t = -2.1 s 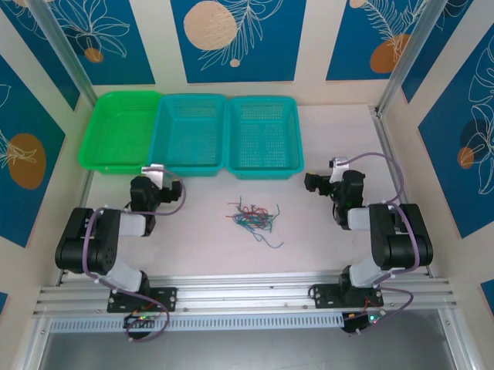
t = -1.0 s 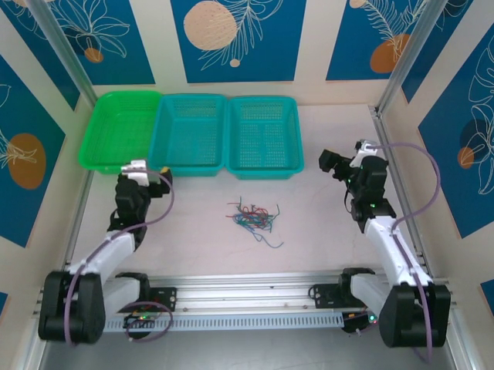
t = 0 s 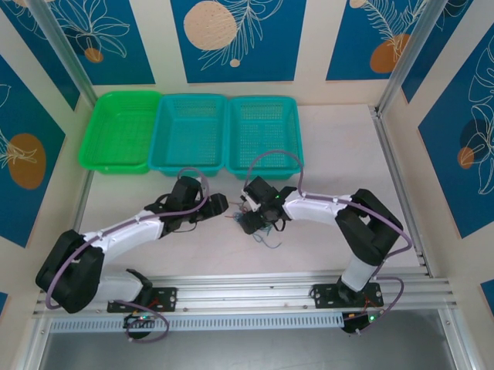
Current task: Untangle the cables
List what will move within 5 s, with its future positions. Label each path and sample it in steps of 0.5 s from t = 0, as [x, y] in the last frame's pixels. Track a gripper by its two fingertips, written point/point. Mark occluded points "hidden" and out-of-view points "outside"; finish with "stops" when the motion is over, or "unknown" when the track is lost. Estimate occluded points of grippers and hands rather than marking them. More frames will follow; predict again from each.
red cable: [249, 212] [247, 216] [242, 213] [241, 208] [238, 208] [233, 211] [227, 208] [217, 201] [224, 206] [234, 224] [227, 225]
red cable: [253, 213] [250, 214] [244, 211] [244, 206] [243, 207] [239, 211] [239, 214] [252, 215] [266, 219] [269, 222] [265, 225]
blue cable: [257, 227] [247, 233] [243, 230] [240, 224] [239, 225] [238, 230] [241, 231] [253, 231] [256, 230] [259, 234] [256, 237]
blue cable: [252, 220] [245, 224] [239, 221] [237, 215] [236, 217] [234, 223] [238, 224] [249, 224] [259, 221] [262, 226] [258, 229]
dark green cable: [257, 217] [250, 220] [245, 217] [244, 213] [242, 216] [240, 222] [241, 223] [253, 221] [261, 218] [264, 222] [261, 225]
robot's left gripper: [210, 210]/[225, 203] [212, 214]/[229, 203] [216, 205]/[227, 193] [224, 199]/[224, 199] [209, 197]/[209, 197] [211, 200]/[211, 200] [207, 189]/[207, 189] [173, 186]/[173, 186] [173, 194]/[173, 194] [182, 206]/[196, 195] [225, 214]/[237, 200]
robot's right gripper: [247, 225]/[262, 216] [252, 227]/[253, 226] [248, 226]/[249, 224] [244, 219]/[245, 217] [253, 213]/[255, 212] [241, 219]/[250, 212] [220, 212]/[226, 207] [239, 212]/[247, 208] [255, 209]/[255, 208] stops

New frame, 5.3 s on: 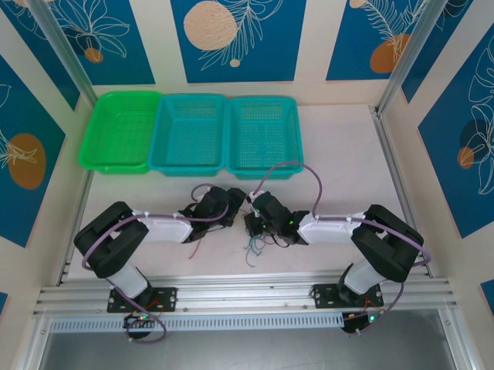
red cable: [223, 225] [213, 207] [178, 196] [159, 164] [120, 122] [105, 129] [103, 140] stops
red cable: [262, 227] [266, 224] [275, 224] [283, 226] [284, 227] [284, 227] [284, 227] [286, 227] [286, 227] [283, 230] [289, 223]
blue cable: [254, 240] [254, 229] [263, 221] [266, 223] [266, 226] stops
blue cable: [256, 231] [258, 224] [267, 218] [274, 219] stops
dark green cable: [259, 227] [262, 221] [271, 215] [277, 217] stops
robot's left gripper: [237, 210]/[244, 196] [227, 193]/[227, 193] [186, 184]/[187, 184] [193, 146]/[194, 145] [141, 105]/[142, 105] [113, 116]/[118, 108] [107, 122]/[123, 103] [207, 141]/[227, 135] [256, 202]/[273, 205] [262, 201]/[280, 201] [257, 202]/[266, 202]
robot's right gripper: [248, 218]/[249, 218] [250, 219]/[258, 217] [271, 213]/[277, 213] [268, 212]/[287, 212] [267, 194]/[287, 193] [269, 200]/[288, 200] [271, 200]/[291, 201] [280, 196]/[299, 200] [297, 209]/[312, 219] [298, 228]/[299, 228] [310, 210]/[310, 210]

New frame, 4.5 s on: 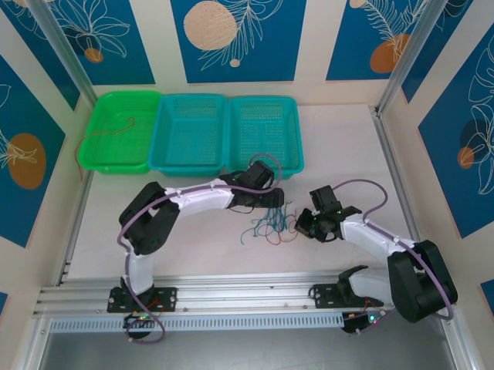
red cable: [283, 230] [289, 223] [287, 198] [278, 175] [258, 155] [238, 135] [149, 101] [117, 121] [119, 135] [122, 142] [122, 142]
robot's left gripper: [261, 201]/[280, 201] [257, 202]/[266, 202] [246, 179]/[266, 184] [278, 183]/[290, 196] [285, 177]/[285, 177] [262, 144]/[262, 144] [150, 78]/[150, 78] [113, 92]/[113, 92] [110, 120]/[128, 106] [171, 93]/[193, 85] [243, 178]/[257, 183]
robot's right gripper: [298, 228]/[299, 228] [310, 210]/[310, 211] [301, 175]/[302, 175] [281, 159]/[282, 159] [286, 170]/[293, 173] [268, 200]/[277, 203] [271, 206]/[280, 209] [278, 202]/[288, 205] [280, 203]/[290, 206] [287, 197]/[298, 203] [292, 201]/[304, 207]

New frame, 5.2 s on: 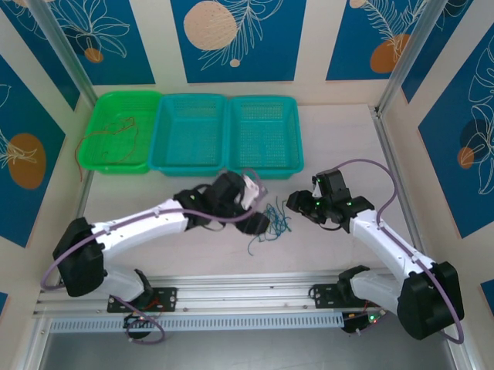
blue cable: [266, 230] [266, 230] [268, 226] [273, 220] [283, 220] [269, 220] [268, 222] [268, 221] [261, 219] [255, 218] [259, 228]
blue cable: [272, 222] [272, 222] [280, 221] [292, 219] [302, 217] [286, 215] [284, 217] [286, 220] [282, 223] [273, 223] [278, 222]
dark green cable: [276, 219] [276, 219] [285, 218] [298, 215] [308, 213] [292, 213] [290, 213] [291, 215] [286, 218] [278, 221] [282, 221]
robot's left gripper: [255, 215]/[267, 223] [248, 244]/[258, 251] [249, 243]/[251, 245] [222, 222]/[222, 222] [211, 219]/[216, 220] [248, 212]/[258, 220] [244, 228]/[252, 238] [246, 230]/[246, 230] [224, 213]/[224, 213] [226, 210]/[226, 210] [174, 192]/[174, 192]
robot's right gripper: [289, 203]/[301, 210] [278, 211]/[295, 216] [278, 218]/[291, 222] [305, 219]/[305, 220] [313, 220]/[315, 221] [295, 212]/[295, 212] [292, 211]/[293, 212] [304, 214]/[307, 216] [327, 218]/[333, 224] [258, 214]/[278, 210] [283, 214]/[295, 216]

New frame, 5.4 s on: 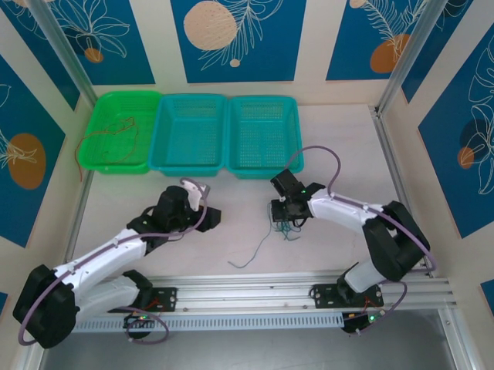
blue cable: [263, 237] [263, 236] [264, 236] [266, 235] [289, 207] [276, 210] [275, 213] [255, 204] [245, 221] [234, 238] [234, 237]
blue cable: [282, 221] [280, 220] [278, 218] [276, 216] [311, 233] [289, 221] [286, 221] [265, 201] [264, 211] [264, 220] [265, 224]
dark green cable: [286, 222] [285, 220] [283, 219] [282, 217] [313, 228] [291, 220] [288, 220] [276, 199] [273, 208] [270, 217] [272, 219]
robot's left gripper: [210, 209]/[221, 213] [258, 217]/[267, 223] [261, 201]/[266, 202] [255, 200]/[255, 200] [221, 188]/[221, 188] [257, 198]/[265, 204] [274, 204]/[277, 205] [275, 193]/[275, 193] [264, 200]/[264, 200] [253, 235]/[253, 235] [253, 234]/[253, 234]
robot's right gripper: [280, 213]/[281, 213] [274, 208]/[275, 208] [270, 211]/[271, 211] [275, 207]/[279, 207] [313, 219]/[317, 221] [285, 211]/[286, 211] [278, 211]/[280, 211] [288, 218]/[296, 220] [294, 203]/[302, 207] [265, 203]/[279, 206] [260, 212]/[267, 212]

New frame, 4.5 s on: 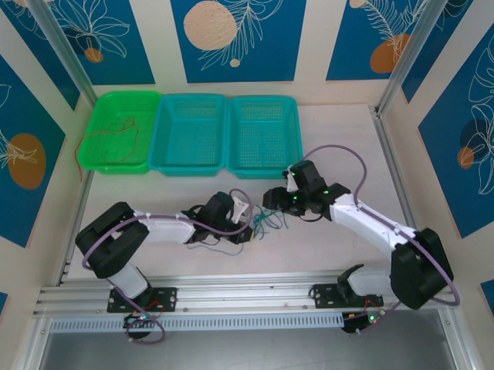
blue cable: [234, 238] [234, 237] [224, 226] [199, 231] [203, 230] [213, 221] [207, 218] [201, 214] [199, 210] [196, 206] [179, 205]
blue cable: [264, 220] [265, 224] [263, 210] [233, 225] [229, 231] [233, 222] [228, 224] [226, 227] [239, 230] [249, 222] [222, 197]
dark green cable: [270, 217] [272, 219] [279, 206] [312, 201] [301, 206] [308, 203] [310, 203] [310, 203] [310, 203] [309, 204] [308, 209]
robot's left gripper: [253, 235]/[253, 235] [253, 234]/[253, 234] [239, 217]/[239, 217] [200, 205]/[200, 205] [216, 204]/[216, 204] [223, 199]/[223, 199] [223, 200]/[223, 200] [203, 199]/[203, 199] [181, 195]/[181, 195] [180, 195]/[180, 195] [170, 190]/[170, 190]
robot's right gripper: [265, 203]/[279, 206] [259, 212]/[267, 212] [281, 205]/[281, 205] [338, 211]/[338, 211] [294, 199]/[312, 203] [239, 223]/[252, 209] [215, 222]/[223, 207] [220, 202]/[221, 201] [249, 211]/[253, 209] [274, 207]/[275, 207] [302, 208]/[303, 209]

